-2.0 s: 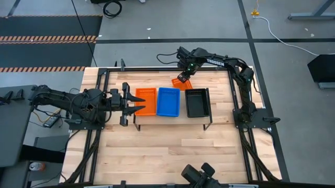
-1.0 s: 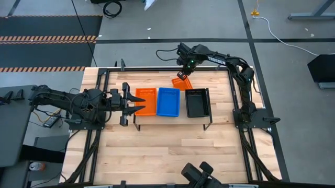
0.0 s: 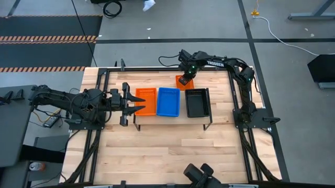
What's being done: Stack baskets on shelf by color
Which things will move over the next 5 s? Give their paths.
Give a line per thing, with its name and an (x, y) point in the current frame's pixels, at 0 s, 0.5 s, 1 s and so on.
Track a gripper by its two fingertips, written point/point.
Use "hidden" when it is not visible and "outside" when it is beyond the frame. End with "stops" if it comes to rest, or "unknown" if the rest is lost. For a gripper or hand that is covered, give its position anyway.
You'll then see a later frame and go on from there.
orange plastic basket: (185, 86) (185, 86) (185, 86) (186, 85) (188, 85) (188, 85) (188, 85) (186, 81) (185, 78) (180, 76) (172, 74)
robot's right gripper: (186, 81)/(186, 80) (184, 78)/(184, 78) (187, 86)/(191, 83) (184, 87)/(188, 84) (185, 84)/(188, 82) (184, 77)/(185, 76) (190, 75)/(195, 69) (194, 80)/(198, 76) (196, 77)/(196, 77) (192, 66)/(192, 66) (180, 61)/(180, 61)

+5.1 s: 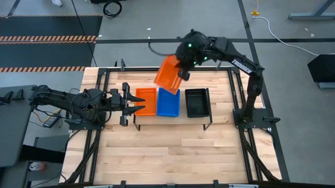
orange plastic basket: (170, 74) (160, 91) (147, 97) (146, 99) (146, 102) stops
robot's left gripper: (146, 100)/(146, 106) (142, 95)/(143, 101) (131, 96)/(131, 102) (131, 97)/(131, 102) (133, 99)/(133, 105) (145, 98)/(145, 103) (144, 97)/(144, 103) (144, 97)/(144, 103) (144, 97)/(144, 103) (144, 98)/(144, 104) (134, 99)/(133, 104)
robot's right gripper: (176, 66)/(176, 66) (164, 82)/(164, 82) (152, 88)/(152, 88) (149, 92)/(149, 89) (155, 89)/(156, 82) (181, 93)/(183, 85) (173, 103)/(174, 96) (177, 105)/(178, 98) (174, 102)/(174, 95) (173, 94)/(174, 86) (189, 97)/(190, 90)

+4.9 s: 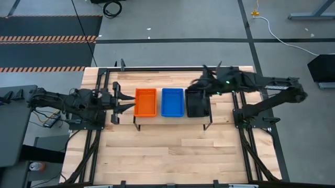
robot's left gripper: (137, 99)/(137, 104) (129, 103)/(128, 108) (132, 105)/(131, 109) (126, 104)/(126, 109) (130, 114)/(129, 118) stops
robot's right gripper: (186, 96)/(187, 89) (201, 107)/(199, 100) (214, 112)/(212, 106) (210, 116)/(209, 109) (211, 117)/(209, 111) (211, 118)/(209, 111) (210, 108)/(209, 102) stops

